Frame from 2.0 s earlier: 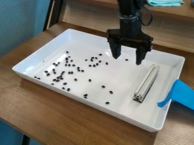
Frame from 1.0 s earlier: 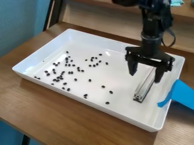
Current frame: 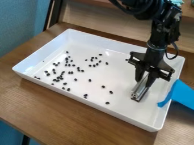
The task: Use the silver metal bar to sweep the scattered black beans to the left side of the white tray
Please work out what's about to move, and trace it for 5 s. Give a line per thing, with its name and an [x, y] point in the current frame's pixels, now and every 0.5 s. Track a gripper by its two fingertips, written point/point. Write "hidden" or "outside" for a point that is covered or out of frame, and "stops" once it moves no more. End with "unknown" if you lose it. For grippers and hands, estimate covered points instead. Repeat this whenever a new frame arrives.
silver metal bar: [145, 83] [123, 73] [101, 70] [64, 64] [43, 61] [58, 52] [90, 57] [120, 81] [145, 99] [144, 102] [125, 95]
black beans: [72, 72] [72, 72] [72, 72] [61, 70] [53, 69] stops
black robot gripper: [138, 82]/[148, 87] [117, 72]/[126, 76] [95, 68]/[104, 72] [57, 63]/[66, 66] [37, 58]/[46, 61] [49, 48]/[59, 51] [82, 54]/[93, 57] [113, 79]/[125, 83] [137, 98]/[150, 104] [136, 102]/[148, 107] [118, 95]/[129, 100]

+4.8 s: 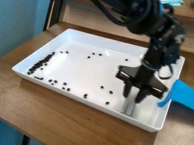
silver metal bar: [132, 98] [112, 91] [87, 82] [55, 67] [38, 58] [47, 55] [52, 56] [50, 61] [52, 64] [57, 65] [61, 66]
black beans: [53, 69] [53, 69] [52, 69] [48, 67] stops
black robot gripper: [125, 97]/[137, 103] [105, 90]/[115, 96] [81, 80]/[90, 87] [49, 63]/[57, 68] [30, 54]/[38, 59] [39, 51]/[48, 56] [44, 51]/[53, 56] [43, 57]/[51, 62] [45, 59]/[53, 64] [49, 60]/[58, 65] [54, 61]/[62, 66]

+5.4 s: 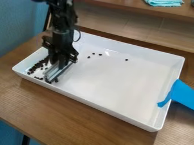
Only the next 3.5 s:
silver metal bar: [59, 69] [62, 70] [64, 68] [64, 68] [67, 74] [90, 83] [121, 92] [146, 98]
black beans: [48, 67] [49, 65] [52, 63] [53, 63] [51, 67] [51, 69] stops
white tray: [103, 76] [105, 74] [107, 72] [108, 72] [108, 75] [110, 78] stops
black robot gripper: [52, 64]/[61, 69] [56, 65]/[64, 71] [60, 64]/[67, 70] [60, 65]/[67, 70] [62, 70]/[70, 76] [84, 77]/[96, 83] [113, 82]/[131, 89] [136, 86]/[159, 94]

